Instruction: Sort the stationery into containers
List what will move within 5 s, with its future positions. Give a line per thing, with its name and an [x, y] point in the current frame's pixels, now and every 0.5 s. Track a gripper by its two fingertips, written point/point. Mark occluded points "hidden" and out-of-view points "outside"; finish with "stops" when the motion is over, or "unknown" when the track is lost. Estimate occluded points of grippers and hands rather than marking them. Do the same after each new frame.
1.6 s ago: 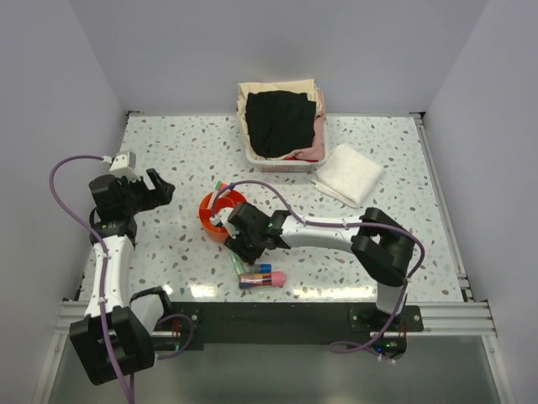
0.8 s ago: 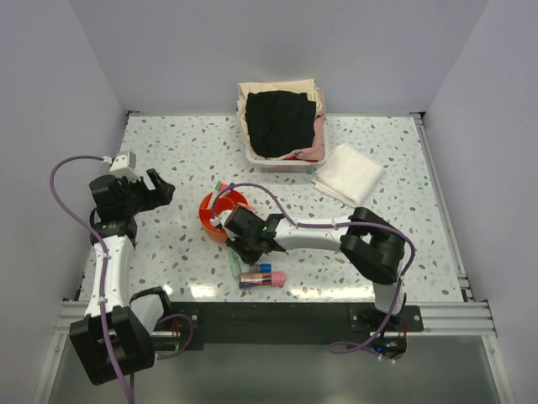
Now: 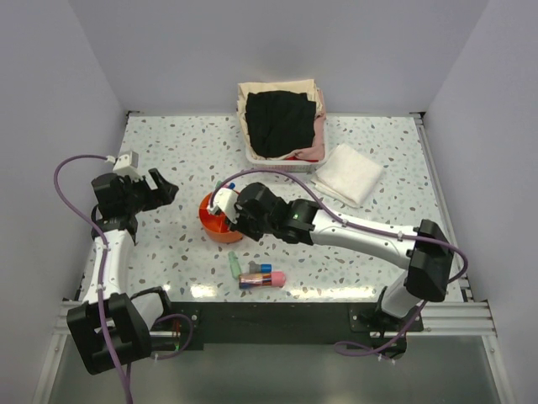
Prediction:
robot's left gripper: [154, 192]/[176, 187] [155, 192]/[177, 187] [155, 191]/[177, 187] [156, 189]/[178, 186] [175, 175]/[196, 185] [180, 177]/[200, 189] [180, 179]/[200, 191] [179, 180]/[200, 193] [199, 177]/[214, 198] [254, 227]/[252, 254] [265, 238]/[264, 260]
robot's right gripper: [239, 228]/[240, 225] [232, 226]/[233, 223] [230, 226]/[233, 216] [236, 232]/[240, 217] [275, 260]/[276, 248] [268, 266]/[268, 255] [264, 268]/[264, 257] [263, 261]/[263, 251] [268, 245]/[270, 231] [309, 194]/[321, 182] [329, 203]/[342, 192]

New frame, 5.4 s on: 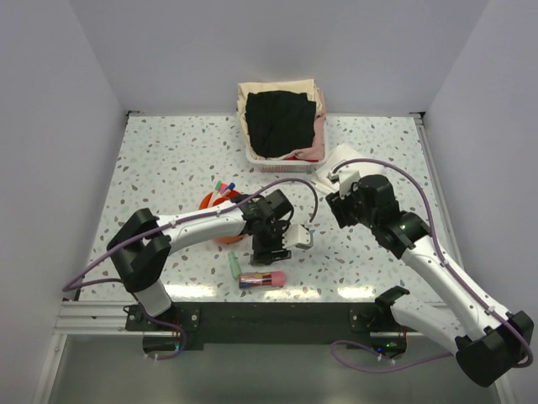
small blue and grey cylinder: hidden [261, 259] [261, 259] hidden hidden hidden [221, 207] [211, 204] [210, 208] [211, 214] [212, 219]
robot's left gripper: [270, 246]/[269, 264] [271, 253]/[271, 264] [272, 255]/[272, 263] [263, 258]/[263, 268] [274, 247]/[274, 255] [263, 192]/[266, 202] [223, 198]/[230, 205] [211, 198]/[218, 203] [206, 199]/[214, 203] stops
robot's right gripper: [332, 210]/[346, 200] [335, 208]/[349, 199] [334, 209]/[348, 200] [332, 211]/[346, 202] [333, 211]/[346, 201] [336, 193]/[350, 183] [337, 182]/[350, 171] [335, 176]/[347, 165] [335, 183]/[347, 172] stops

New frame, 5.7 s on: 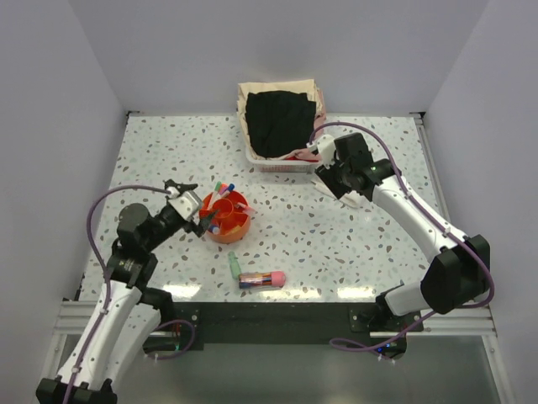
pale green highlighter: [235, 265] [235, 265] [235, 265] hidden hidden hidden hidden hidden hidden hidden [249, 210]
robot's left gripper: [198, 185]/[218, 208] [216, 217]/[220, 248] [234, 219]/[232, 252] [244, 229]/[247, 257] [238, 255]/[223, 270] [237, 264]/[227, 273] [239, 262]/[230, 269] [239, 265]/[233, 270] [238, 255]/[232, 261] [256, 230]/[251, 237] [250, 207]/[249, 215]
robot's right gripper: [334, 188]/[346, 176] [324, 191]/[337, 181] [313, 201]/[326, 192] [319, 205]/[333, 196] [324, 210]/[338, 200] [328, 213]/[342, 204] [330, 215]/[344, 205] [331, 214]/[345, 205] [332, 213]/[347, 204] [335, 213]/[349, 204] [341, 209]/[356, 200]

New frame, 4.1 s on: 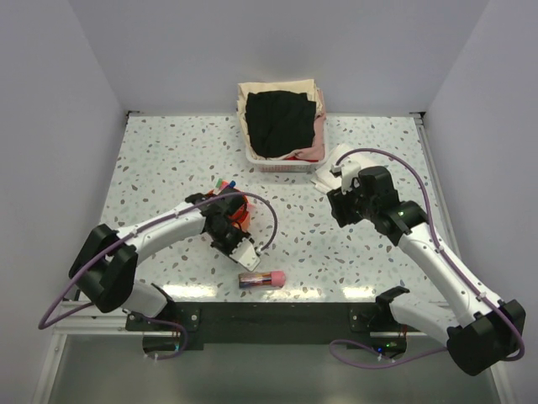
pale green highlighter: hidden hidden [249, 210] [248, 213] [239, 215] [239, 218] hidden hidden hidden [239, 218] hidden
pink-capped pencil tube: [261, 279] [261, 279] [261, 279] [261, 279] [261, 279] [261, 279] [261, 279] [261, 279] [261, 279] [263, 276] [278, 248]
robot's left gripper: [240, 247]/[235, 253] [256, 230]/[252, 238] [250, 207]/[251, 215] [250, 210]/[250, 217] [243, 198]/[246, 214] [251, 189]/[252, 220] [255, 240]/[252, 269] [262, 254]/[260, 280] [268, 269]/[268, 288] [266, 269]/[267, 284] [275, 263]/[276, 276]
robot's right gripper: [333, 213]/[347, 204] [337, 211]/[352, 202] [341, 210]/[356, 201] [341, 210]/[356, 201] [342, 210]/[357, 201] [342, 210]/[356, 201] [341, 217]/[361, 206] stops

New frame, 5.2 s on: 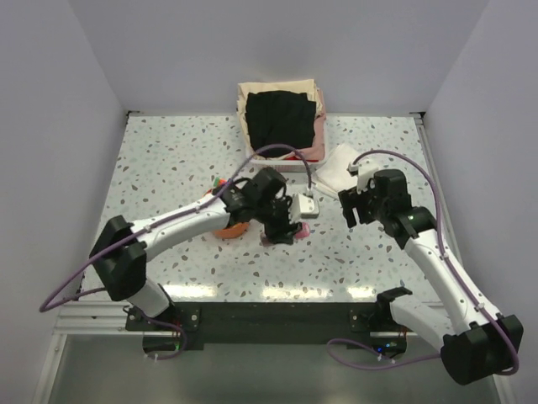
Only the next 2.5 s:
pink-capped pencil tube: [285, 234] [253, 183] [222, 179] [223, 190] [223, 199] [223, 206]
robot's left gripper: [292, 230]/[293, 243] [238, 162]/[247, 174] [223, 169]/[232, 178] [223, 180]/[232, 189] [220, 179]/[233, 189] [166, 119]/[202, 138]
robot's right gripper: [344, 213]/[367, 202] [359, 193]/[383, 186] [362, 183]/[386, 175] [362, 185]/[385, 176] [360, 185]/[383, 176] [351, 191]/[378, 181]

